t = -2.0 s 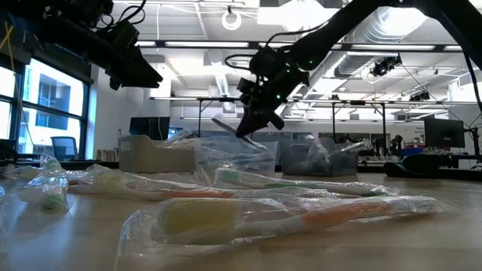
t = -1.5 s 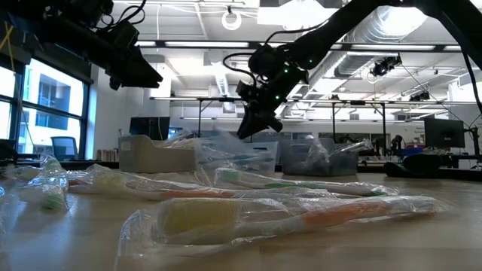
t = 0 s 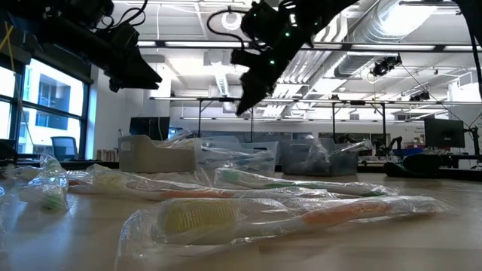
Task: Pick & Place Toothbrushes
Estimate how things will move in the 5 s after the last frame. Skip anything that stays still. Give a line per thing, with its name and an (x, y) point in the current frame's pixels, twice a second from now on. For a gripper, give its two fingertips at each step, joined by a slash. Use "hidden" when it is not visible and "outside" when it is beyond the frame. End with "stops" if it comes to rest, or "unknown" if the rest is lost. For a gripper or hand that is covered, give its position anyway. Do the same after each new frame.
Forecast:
robot's right gripper: (238, 113)/(240, 112) (260, 89)/(261, 92) (294, 81)/(295, 83) (296, 79)/(296, 80) (296, 82)/(297, 83) (301, 81)/(301, 82) (298, 76)/(299, 76) (299, 78)/(299, 79) (305, 85)/(305, 86) (335, 107)/(336, 108) (343, 102)/(344, 103)

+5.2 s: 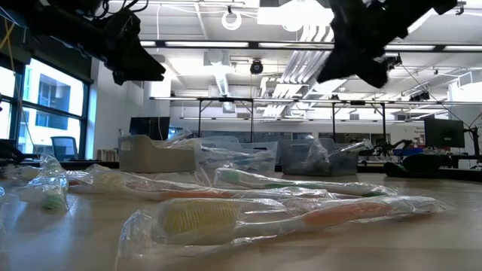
wrapped orange toothbrush: hidden hidden hidden hidden hidden hidden (456, 193) (448, 189) stops
robot's right gripper: (318, 82)/(319, 83) (333, 85)/(333, 86) (415, 105)/(416, 105) outside outside outside outside (462, 96)/(463, 124) (425, 123)/(419, 131) (408, 146)/(399, 148) (441, 162)/(410, 162)

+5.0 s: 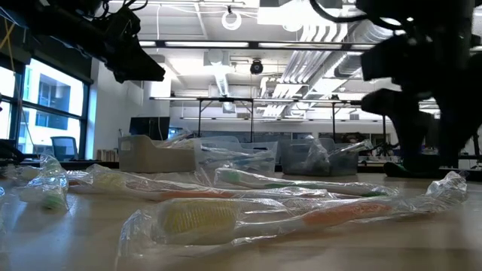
wrapped orange toothbrush: (447, 189) (444, 191) (437, 188) (428, 185) (408, 168) (379, 128) (321, 102) (257, 81) (235, 78) (230, 78) (229, 76)
wrapped green toothbrush: (303, 184) (303, 184) (292, 183) (248, 180) (239, 180) stops
robot's left gripper: (164, 79)/(165, 73) (164, 79)/(165, 73) (164, 79)/(165, 73) (164, 79)/(165, 73) (164, 79)/(165, 73) (164, 79)/(165, 73) (171, 66)/(172, 61) (182, 69)/(184, 63) (191, 53)/(193, 45) (181, 66)/(186, 60) (188, 78)/(192, 72)
robot's right gripper: (441, 162)/(410, 162) (458, 195)/(426, 188) (453, 199)/(438, 196) (440, 196)/(438, 196) (411, 164)/(411, 164) (391, 124)/(390, 124) (336, 106)/(336, 106) (263, 80)/(263, 80) (236, 83)/(236, 83) (237, 76)/(237, 76) (232, 75)/(233, 75)

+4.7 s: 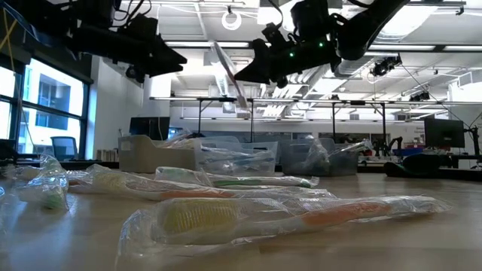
wrapped orange toothbrush: (230, 76) (229, 75) (227, 75) (227, 75) (227, 75) (227, 75) (227, 75) (227, 75) (227, 77) (226, 78) (212, 84)
robot's left gripper: (183, 68)/(187, 61) (199, 70)/(201, 63) (206, 60)/(207, 52) (207, 57)/(208, 49) (218, 62)/(220, 55) (221, 58)/(224, 51) (222, 59)/(223, 53) (222, 56)/(223, 55) (222, 58)/(222, 58) (222, 59)/(222, 58) (213, 69)/(213, 68)
robot's right gripper: (236, 76)/(236, 77) (232, 74)/(232, 74) (232, 75)/(232, 75) (232, 75)/(232, 75) (232, 75)/(232, 75) (232, 77)/(232, 77) (232, 76)/(232, 76) (232, 76)/(232, 76) (231, 75)/(231, 75) (228, 69)/(235, 73) (257, 82)/(264, 82)

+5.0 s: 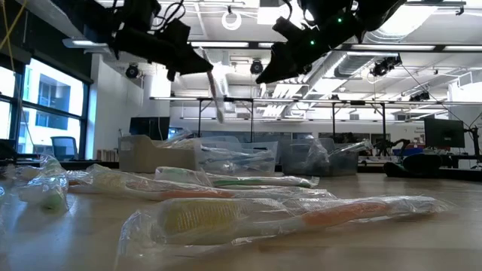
wrapped orange toothbrush: (212, 84) (166, 105) (151, 125) (148, 146) (151, 145) stops
robot's left gripper: (213, 69)/(213, 68) (176, 88)/(177, 88) (160, 112)/(160, 112) (160, 133)/(161, 133) (165, 132)/(169, 133) (163, 124)/(171, 127) (174, 116)/(179, 118) (165, 111)/(165, 111) (154, 64)/(154, 64) (152, 58)/(152, 58) (139, 80)/(139, 80)
robot's right gripper: (257, 82)/(264, 82) (264, 89)/(271, 89) (266, 91)/(272, 92) (268, 94)/(274, 94) (268, 94)/(274, 94) (268, 94)/(274, 94) (268, 94)/(274, 95) (273, 102)/(279, 102) (268, 94)/(274, 95) (256, 81)/(259, 87) (259, 46)/(258, 56)

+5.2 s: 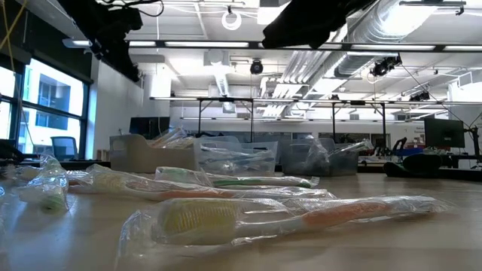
wrapped green toothbrush: (236, 180) (236, 180) (236, 180) (236, 180) (236, 180) (237, 180) (238, 153) (261, 92) (311, 70) (332, 93) (326, 113)
robot's right gripper: (265, 36)/(264, 45) (262, 74)/(262, 80) (264, 131)/(263, 133) (265, 173)/(265, 169) (265, 184)/(265, 181) (266, 183)/(266, 182) (268, 178)/(267, 177) (277, 87)/(278, 87) (323, 63)/(325, 64) (341, 92)/(344, 93) (325, 114)/(328, 114)

